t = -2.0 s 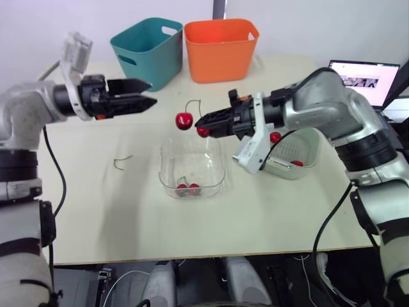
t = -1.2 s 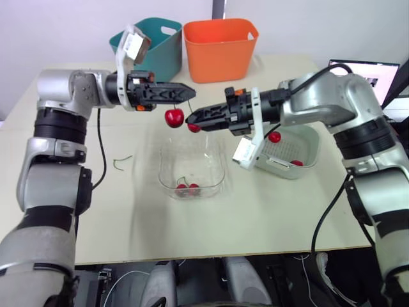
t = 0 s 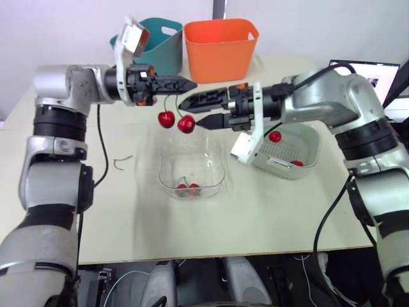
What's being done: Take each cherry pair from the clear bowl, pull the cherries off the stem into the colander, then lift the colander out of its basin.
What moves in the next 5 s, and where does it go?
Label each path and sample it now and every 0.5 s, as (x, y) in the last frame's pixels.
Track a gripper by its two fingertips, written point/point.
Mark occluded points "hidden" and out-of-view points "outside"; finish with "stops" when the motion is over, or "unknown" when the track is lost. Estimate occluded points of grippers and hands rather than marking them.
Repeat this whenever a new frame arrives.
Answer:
red cherry: (186, 124) (186, 113) (196, 108) (216, 111) (218, 110) (221, 130) (257, 136) (302, 131) (298, 148) hidden hidden
red cherry: (166, 119) (167, 109) (177, 105) (196, 108) (200, 108) (200, 101) (199, 108) (198, 122) (199, 122) (200, 118) (200, 114)
green forked cherry stem: (173, 100) (171, 90) (181, 87) (201, 90) (204, 90) (206, 83) (206, 92) (205, 109) (206, 108) (206, 103) (206, 98)
left gripper: (197, 85)/(196, 83) (195, 72)/(193, 70) (205, 66)/(203, 63) (225, 69)/(223, 67) (229, 69)/(227, 66) (228, 59)/(226, 57) (226, 69)/(224, 67) (224, 91)/(222, 88) (226, 90)/(224, 88) (226, 83)/(224, 81) (226, 76)/(224, 74)
right gripper: (178, 107)/(196, 123) (217, 112)/(228, 113) (228, 115)/(239, 106) (207, 116)/(223, 104) (206, 116)/(220, 105) (212, 134)/(222, 124) (247, 140)/(258, 131) (291, 133)/(302, 127) (282, 143)/(296, 139) (246, 134)/(262, 127) (211, 125)/(228, 114)

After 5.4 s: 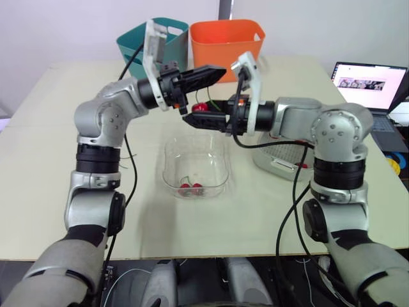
red cherry: (200, 111) (203, 116) (211, 132) (248, 120) (273, 138) (292, 152) (284, 151) hidden hidden hidden hidden
green forked cherry stem: (206, 94) (207, 94) (208, 91) (201, 99) (202, 114) (190, 122) (135, 118) (107, 154) (99, 174) (95, 179) (93, 180)
left gripper: (226, 71)/(224, 68) (228, 72)/(226, 69) (225, 66)/(223, 64) (214, 77)/(212, 75) (215, 94)/(213, 92) (203, 105)/(201, 103) (146, 103)/(144, 101) (120, 141)/(118, 139) (121, 155)/(111, 144) (130, 157)/(121, 139) (141, 158)/(134, 134)
right gripper: (182, 118)/(201, 104) (186, 119)/(198, 111) (196, 135)/(208, 127) (235, 122)/(247, 113) (264, 134)/(282, 124) (277, 140)/(297, 127) (228, 129)/(241, 108) (200, 157)/(209, 128) (195, 169)/(206, 140) (207, 163)/(218, 137) (222, 154)/(233, 132)

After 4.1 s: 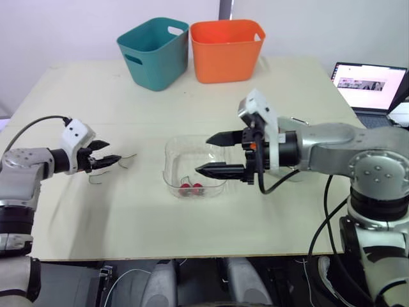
red cherry: (197, 189) (196, 189) (194, 189) (193, 189) (193, 189) (194, 189) (194, 188) (195, 188) hidden hidden (196, 177)
left gripper: (121, 157)/(110, 143) (132, 157)/(123, 138) (143, 158)/(137, 133) (148, 165)/(144, 137) (151, 176)/(146, 148) (153, 184)/(148, 155) (154, 181)/(148, 152) (155, 177)/(148, 149) (157, 176)/(150, 148) (157, 175)/(150, 148) (158, 171)/(151, 144)
right gripper: (195, 169)/(206, 141) (210, 161)/(221, 136) (225, 152)/(236, 131) (222, 157)/(231, 140) (205, 171)/(212, 159) (192, 182)/(197, 174) (192, 183)/(197, 175) (192, 183)/(196, 175) (193, 185)/(195, 175) (194, 186)/(196, 171) (196, 184)/(198, 171)

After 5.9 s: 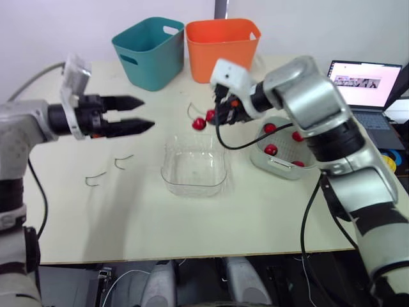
red cherry: (212, 116) (216, 95) (219, 74) (219, 71) (219, 72) (210, 83) (203, 94) (210, 101) (216, 103) (217, 105) (219, 120)
red cherry: (199, 124) (201, 103) (204, 83) (203, 79) (202, 82) (194, 91) (187, 100) (193, 105) (199, 107) (200, 107) (199, 103)
green forked cherry stem: (194, 110) (197, 89) (201, 68) (200, 64) (199, 65) (190, 75) (183, 84) (190, 90) (196, 92) (196, 92) (197, 88)
left gripper: (155, 123)/(144, 102) (180, 93)/(171, 78) (205, 62)/(197, 53) (216, 49)/(212, 46) (213, 52)/(211, 50) (204, 62)/(202, 60) (197, 74)/(195, 71) (206, 79)/(204, 77) (213, 82)/(212, 79) (214, 81)/(213, 79) (213, 76)/(212, 73)
right gripper: (210, 122)/(217, 113) (214, 101)/(220, 91) (218, 80)/(224, 70) (219, 77)/(224, 66) (219, 78)/(224, 68) (221, 77)/(234, 62) (222, 82)/(240, 63) (212, 104)/(225, 90) (200, 112)/(215, 95) (203, 111)/(217, 97) (206, 126)/(219, 112)

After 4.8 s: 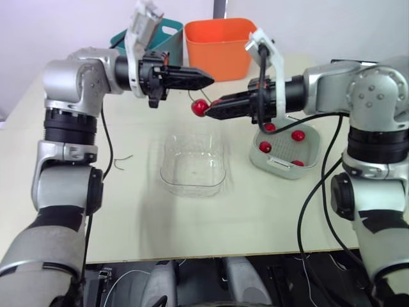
red cherry: (218, 107) (221, 140) (287, 128) (296, 140) (289, 148) (288, 146) (288, 144) (289, 142) (289, 141) hidden hidden
red cherry: (200, 107) (198, 97) (189, 107) (186, 113) (186, 114) (195, 109) (199, 108) (200, 109) (202, 114) (204, 133) (217, 146)
green forked cherry stem: (197, 93) (197, 82) (188, 94) (185, 101) (186, 101) (194, 96) (197, 94) (199, 96) (201, 98) (203, 87) (202, 75)
left gripper: (214, 81)/(213, 79) (212, 68)/(210, 65) (200, 82)/(198, 80) (197, 91)/(195, 89) (198, 92)/(196, 89) (208, 84)/(206, 82) (212, 82)/(210, 79) (212, 85)/(211, 82) (212, 86)/(211, 84) (211, 77)/(209, 74) (208, 67)/(206, 65)
right gripper: (204, 113)/(217, 99) (210, 146)/(221, 132) (274, 131)/(286, 122) (282, 137)/(296, 128) (260, 119)/(277, 108) (211, 118)/(226, 105) (187, 120)/(202, 105) (189, 118)/(202, 106) (191, 122)/(204, 111) (194, 141)/(207, 130) (208, 154)/(219, 142)

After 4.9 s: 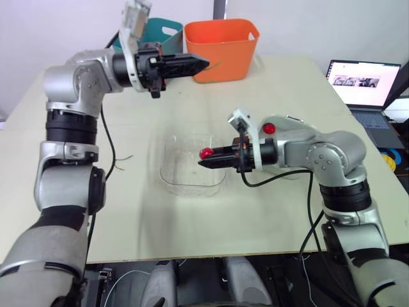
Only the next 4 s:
red cherry: (206, 155) (258, 124) (294, 141) (286, 153) (288, 152) (291, 152) (291, 152) hidden (287, 149)
green forked cherry stem: (204, 71) (195, 92) (191, 108) (180, 107) (135, 115) (103, 151) (97, 161) (99, 161) (96, 164)
left gripper: (210, 63)/(208, 61) (201, 84)/(199, 82) (196, 101)/(194, 99) (185, 101)/(184, 98) (140, 109)/(138, 107) (110, 147)/(106, 144) (112, 148)/(100, 139) (108, 124)/(92, 108) (165, 139)/(160, 113)
right gripper: (197, 162)/(209, 151) (248, 132)/(260, 121) (284, 146)/(299, 135) (272, 141)/(291, 126) (229, 124)/(240, 105) (192, 158)/(202, 132) (202, 159)/(212, 134) (224, 153)/(236, 131) (271, 164)/(285, 139)

